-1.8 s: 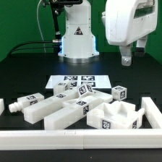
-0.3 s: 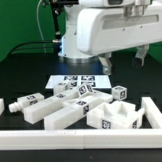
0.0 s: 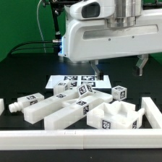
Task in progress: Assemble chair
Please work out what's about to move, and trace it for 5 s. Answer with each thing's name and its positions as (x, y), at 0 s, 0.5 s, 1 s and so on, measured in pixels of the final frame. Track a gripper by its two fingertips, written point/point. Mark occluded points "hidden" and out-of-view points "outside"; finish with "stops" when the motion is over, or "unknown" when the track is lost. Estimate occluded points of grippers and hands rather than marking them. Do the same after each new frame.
white chair seat: (115, 117) (115, 117) (115, 117) (115, 117) (117, 117) (121, 117) (129, 117) (130, 118) (131, 120) (132, 120) (133, 121)
gripper: (103, 80)/(133, 76) (104, 82)/(135, 79) (94, 99)/(124, 98) (91, 108)/(121, 106) (90, 112)/(118, 110) (97, 113)/(115, 112) (104, 113)/(106, 113) (105, 114)/(106, 114) (106, 116)/(107, 116) (107, 118)/(108, 118) (107, 119)/(108, 119)

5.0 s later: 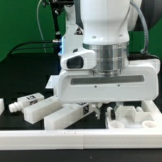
gripper: (107, 119)/(108, 119) (85, 106)/(113, 105) (81, 95)/(111, 94) (79, 95)/(108, 94) (69, 94)/(98, 94) (53, 88)/(81, 88) (54, 86)/(81, 87) (47, 79)/(72, 79) (45, 78)/(70, 78) (47, 79)/(70, 79) (46, 82)/(68, 82)

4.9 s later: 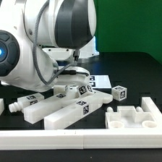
white chair leg: (64, 87) (63, 88) (62, 88) (61, 88) (61, 87) (63, 83) (68, 77) (75, 71) (91, 70) (121, 72) (121, 77)
white chair backrest: (69, 106) (71, 106) (73, 106) (73, 106) (74, 106) (74, 106) (74, 106) stops
white cube nut: (85, 90) (86, 90) (88, 89) (88, 89) (88, 89) (88, 89) (89, 89) (91, 90) stops
gripper: (46, 81)/(68, 82) (46, 83)/(68, 83) (48, 86)/(69, 87) (53, 86)/(64, 86) (53, 84)/(63, 85) (56, 75)/(67, 75) (57, 77)/(69, 77) (71, 60)/(84, 60) (78, 62)/(91, 62) (112, 61)/(127, 60) (116, 66)/(130, 65)

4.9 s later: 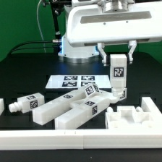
white chair leg: (118, 75) (131, 83) (144, 90) (152, 98) (151, 101) (153, 104) (153, 107) (153, 108) stops
gripper: (111, 65)/(125, 64) (125, 74)/(140, 73) (135, 78)/(149, 77) (147, 87)/(161, 85) (143, 90)/(157, 89) (145, 92)/(159, 91) (144, 96)/(158, 95) (145, 97)/(159, 97) (145, 98)/(159, 97) (138, 98)/outside (140, 100)/outside

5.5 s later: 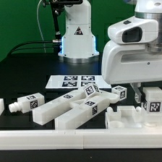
gripper: (142, 102)/outside (147, 100)/outside (148, 99)/outside (148, 99)/(160, 104) (149, 100)/(158, 106) (138, 98)/outside (134, 102)/outside (138, 104)/outside (143, 103)/(158, 104) (144, 102)/(157, 106) (145, 103)/(155, 108)

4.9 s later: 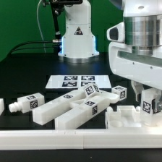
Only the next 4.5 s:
white chair leg: (151, 110) (152, 110) (152, 110) (152, 110) (150, 110) (147, 110) (145, 110) (147, 110) (150, 110) (151, 111)
gripper: (145, 103)/(156, 107) (146, 103)/(153, 108) (137, 99)/outside (132, 102)/outside (129, 104)/outside (128, 107)/(161, 103) (134, 105)/(156, 105) (138, 104)/(153, 106) (142, 103)/(154, 107) (146, 102)/(152, 108)

